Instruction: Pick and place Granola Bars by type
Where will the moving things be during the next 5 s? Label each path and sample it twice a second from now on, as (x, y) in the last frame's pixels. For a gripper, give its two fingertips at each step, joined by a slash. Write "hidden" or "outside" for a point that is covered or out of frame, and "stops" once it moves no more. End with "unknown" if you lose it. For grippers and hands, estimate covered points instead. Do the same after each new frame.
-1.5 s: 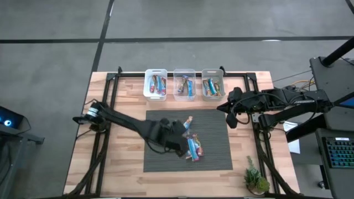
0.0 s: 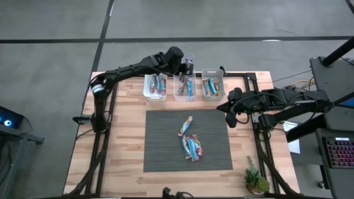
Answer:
purple granola bar: (185, 68) (184, 74) (184, 81) (183, 85) stops
robot's left gripper: (185, 69)/(188, 69) (186, 78)/(189, 78) (185, 77)/(188, 77) (181, 79)/(186, 80) (183, 79)/(186, 81) (179, 97)/(179, 97) (176, 130)/(176, 130) (178, 128)/(178, 128) (188, 114)/(188, 114) (187, 114)/(187, 114) (178, 112)/(178, 112)
robot's right gripper: (217, 108)/(217, 108) (217, 108)/(217, 108) (217, 108)/(217, 108) (217, 108)/(217, 108) (217, 109)/(217, 109) (217, 110)/(217, 110) (217, 111)/(217, 111) (215, 111)/(215, 111) (215, 111)/(215, 111) (215, 111)/(215, 111) (205, 117)/(205, 117)

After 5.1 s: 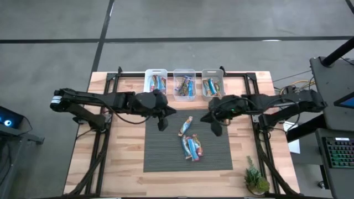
light blue granola bar: (185, 126) (185, 126) (185, 126) (185, 126) (185, 126) (186, 126) (186, 126) (187, 126) (185, 122) (181, 108) (187, 91)
robot's left gripper: (176, 111)/(176, 111) (165, 108)/(165, 108) (161, 107)/(161, 107) (152, 105)/(152, 105) (151, 104)/(151, 104) stops
robot's right gripper: (201, 120)/(201, 120) (190, 120)/(190, 118) (186, 126)/(184, 119) (187, 123)/(184, 117) (189, 124)/(186, 118) (188, 126)/(185, 120) (187, 126)/(184, 121) (190, 124)/(189, 123) (190, 123)/(189, 122) (183, 112)/(183, 111) (189, 93)/(189, 92)

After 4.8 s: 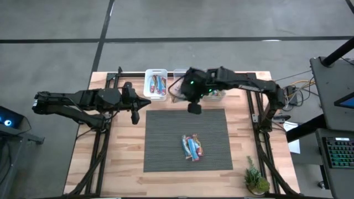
light blue granola bar: (181, 94) (195, 87) (210, 81) (217, 78) (216, 83) (215, 86) stops
robot's right gripper: (185, 100)/(185, 99) (197, 84)/(198, 83) (212, 75)/(213, 75) (215, 75)/(216, 75) (217, 82)/(218, 82) (216, 83)/(220, 83) (206, 81)/(209, 80) (204, 83)/(204, 83) (196, 102)/(196, 102) (187, 130)/(187, 130) (185, 133)/(185, 133)

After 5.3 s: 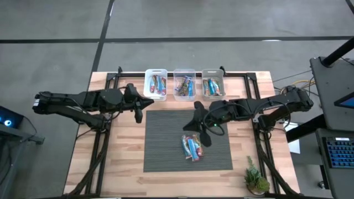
robot's left gripper: (154, 101)/(154, 101) (155, 102)/(155, 102) (157, 107)/(157, 107) (157, 104)/(157, 104) (158, 104)/(158, 104) (160, 116)/(160, 116) (160, 121)/(160, 121) (162, 122)/(162, 122) (162, 122)/(162, 122) (162, 122)/(162, 122) (174, 124)/(174, 126)
robot's right gripper: (184, 129)/(184, 129) (183, 128)/(183, 128) (181, 128)/(181, 128) (181, 128)/(181, 128) (181, 128)/(181, 128) (187, 131)/(187, 131) (189, 131)/(189, 131) (195, 137)/(196, 136) (199, 137)/(204, 134) (201, 138)/(205, 134) (204, 133)/(208, 129)

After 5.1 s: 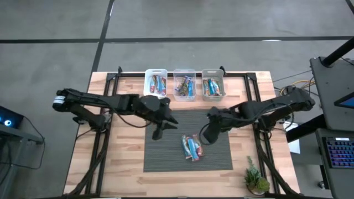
light blue granola bar: (186, 147) (186, 147) (186, 147) (186, 147) (187, 146) (187, 146) (186, 145) (188, 144) (190, 142) (191, 137) (187, 132)
robot's left gripper: (177, 124)/(177, 127) (185, 131)/(182, 137) (186, 141)/(182, 145) (186, 142)/(181, 145) (188, 139)/(184, 142) (187, 140)/(183, 144) (187, 139)/(183, 143) (186, 139)/(183, 141) (188, 137)/(187, 138) (185, 132)/(184, 133) (177, 127)/(176, 128)
robot's right gripper: (206, 131)/(209, 127) (214, 118)/(218, 114) stops

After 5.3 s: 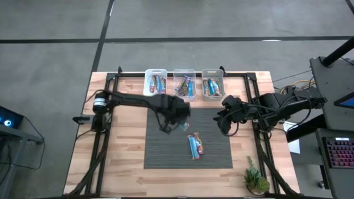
light blue granola bar: (183, 119) (167, 72) (157, 70) (154, 78) (154, 83) (154, 86) stops
robot's left gripper: (175, 118)/(174, 119) (160, 80)/(160, 81) (153, 76)/(154, 76) (152, 82)/(153, 82) (150, 86)/(153, 86) (158, 83)/(160, 84) (157, 80)/(160, 80) (153, 76)/(156, 77) (154, 81)/(156, 82) (153, 84)/(156, 85) (153, 85)/(156, 86)

